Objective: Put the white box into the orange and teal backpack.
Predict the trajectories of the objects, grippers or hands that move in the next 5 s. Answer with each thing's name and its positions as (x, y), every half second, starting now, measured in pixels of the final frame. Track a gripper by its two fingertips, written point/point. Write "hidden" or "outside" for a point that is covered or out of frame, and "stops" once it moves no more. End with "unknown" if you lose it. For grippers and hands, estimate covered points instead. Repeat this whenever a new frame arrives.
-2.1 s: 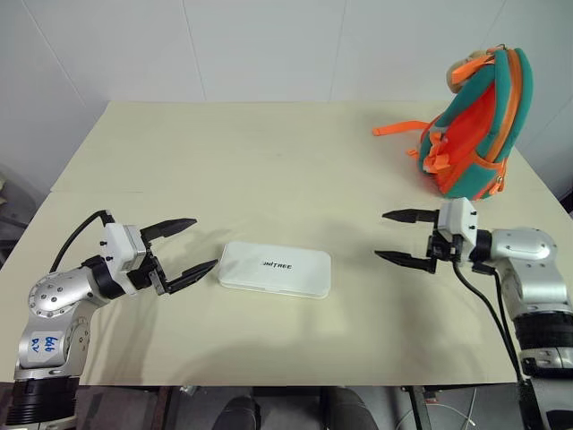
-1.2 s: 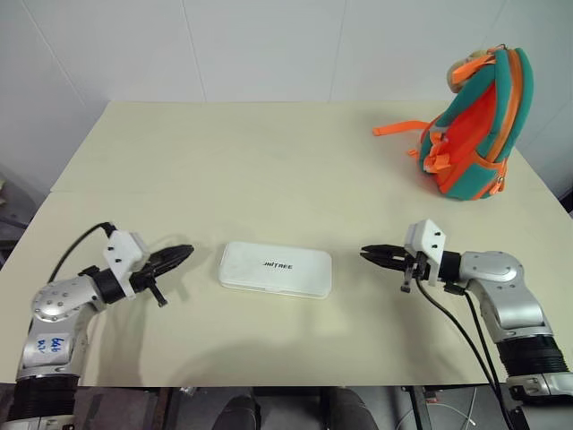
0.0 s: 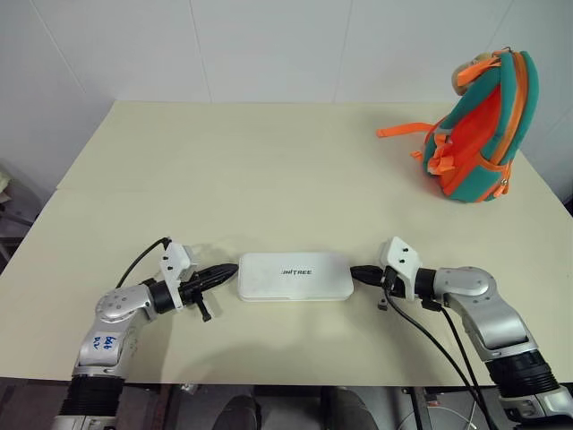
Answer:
white box: (295, 276) (316, 278) (318, 276) (319, 277) (319, 277) (319, 277) (313, 277) (298, 278) (283, 278) (274, 282) (273, 279)
left gripper: (238, 265)/(238, 269) (259, 270)/(259, 274) (251, 268)/(252, 274) (238, 271)/(245, 285) (250, 272)/(262, 287) (269, 278)/(279, 284) (278, 280)/(288, 281) (268, 281)/(277, 282) (257, 282)/(266, 283) (252, 286)/(261, 287) (251, 285)/(259, 285)
right gripper: (349, 268)/(349, 272) (369, 268)/(369, 273) (377, 268)/(375, 275) (386, 262)/(379, 275) (384, 263)/(371, 279) (376, 272)/(362, 290) (383, 265)/(368, 282) (413, 238)/(392, 252) (442, 212)/(416, 223) (489, 161)/(459, 167) (498, 137)/(471, 140)

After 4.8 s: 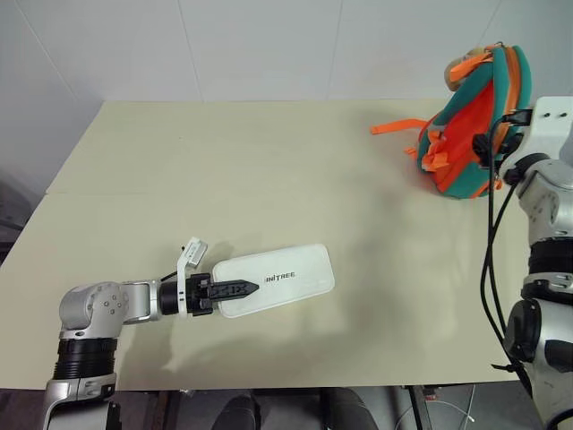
white box: (273, 280) (272, 277) (270, 273) (268, 267) (283, 259) (291, 258) (295, 258) (292, 258) (287, 259) (276, 261) (271, 262)
orange and teal backpack: (478, 127) (467, 125) (456, 123) (453, 131) (497, 169) (511, 197) (515, 219) (516, 220) (515, 219) (515, 219) (511, 215)
tan plush zipper charm: (466, 73) (456, 70) (446, 67) (438, 71) (471, 103) (479, 128) (478, 150) (476, 149) (475, 150) (475, 150) (479, 144)
left gripper: (251, 286)/(260, 287) (250, 283)/(259, 284) (250, 280)/(259, 280) (248, 274)/(257, 274) (263, 267)/(272, 267) (270, 265)/(278, 265) (273, 264)/(281, 264) (270, 264)/(278, 264) (265, 266)/(273, 266) (255, 269)/(263, 269) (251, 270)/(259, 270)
right gripper: (503, 136)/(475, 139) (490, 138)/(466, 143) (477, 139)/(457, 147) (472, 158)/(461, 164) (520, 204)/(512, 208) (527, 243)/(521, 245) (521, 279)/(516, 279) outside (495, 205)/(472, 228) (476, 219)/(445, 234) (474, 209)/(437, 221)

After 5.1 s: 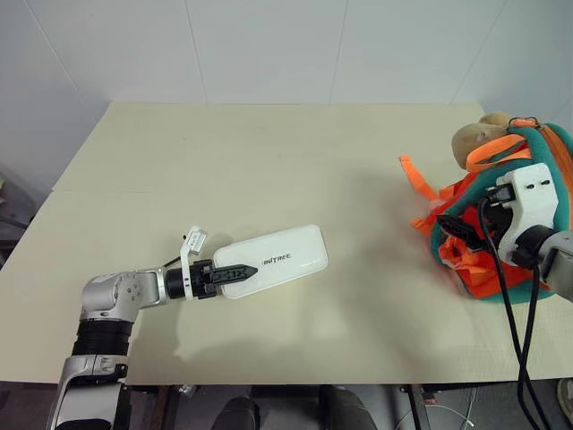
white box: (270, 262) (268, 260) (266, 259) (263, 259) (247, 255) (219, 245) (193, 255) (200, 200) (230, 177) (249, 175) (263, 178)
orange and teal backpack: (509, 214) (509, 215) (507, 211) (501, 203) (455, 196) (356, 194) (361, 205) (366, 210) (370, 213) (372, 215) (375, 214)
tan plush zipper charm: (480, 142) (482, 143) (477, 143) (476, 135) (422, 145) (301, 190) (314, 207) (330, 223) (337, 230) (340, 231) (341, 227)
left gripper: (251, 270)/(259, 270) (249, 268)/(257, 268) (247, 267)/(255, 267) (244, 266)/(252, 266) (229, 263)/(237, 263) (203, 254)/(210, 254) (182, 268)/(187, 268) (182, 228)/(189, 228) (205, 206)/(213, 206) (222, 198)/(231, 200) (237, 194)/(243, 198)
right gripper: (475, 206)/(437, 218) (467, 203)/(432, 213) (460, 195)/(427, 205) (461, 174)/(438, 181) (419, 176)/(408, 181) (329, 218)/(324, 220) (346, 238)/(341, 241) (362, 245)/(358, 247) (369, 251)/(364, 254) (374, 255)/(369, 258) (375, 256)/(371, 259)

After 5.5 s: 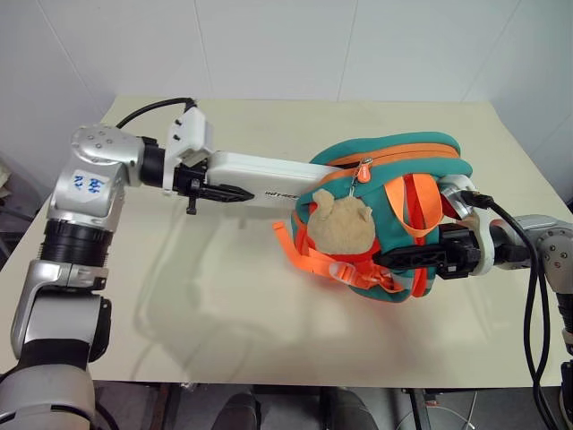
white box: (278, 182) (313, 192) (345, 204) hidden hidden hidden hidden hidden hidden hidden hidden
orange and teal backpack: (377, 213) (375, 216) (372, 219) (369, 215) (366, 216) (364, 217) (363, 217) (360, 217) (356, 219) (356, 217) (361, 210)
tan plush zipper charm: (341, 223) (338, 226) (333, 230) (322, 222) (321, 224) (327, 229) (310, 215) (255, 185) (245, 226) (254, 248) (265, 244)
left gripper: (251, 189)/(255, 196) (289, 181)/(291, 206) (326, 175)/(324, 219) (263, 163)/(260, 207) (307, 184)/(299, 242) (323, 207)/(318, 260) (311, 202)/(310, 231) (252, 172)/(254, 199) (245, 217)/(247, 234) (242, 239)/(245, 264) (228, 246)/(234, 287)
right gripper: (377, 256)/(372, 259) (371, 258)/(366, 260) (364, 260)/(359, 262) (356, 253)/(352, 255) (355, 254)/(350, 256) (352, 256)/(348, 258) (349, 254)/(345, 256) (348, 254)/(344, 257) (346, 258)/(342, 261) (344, 251)/(341, 263) (379, 231)/(373, 265)

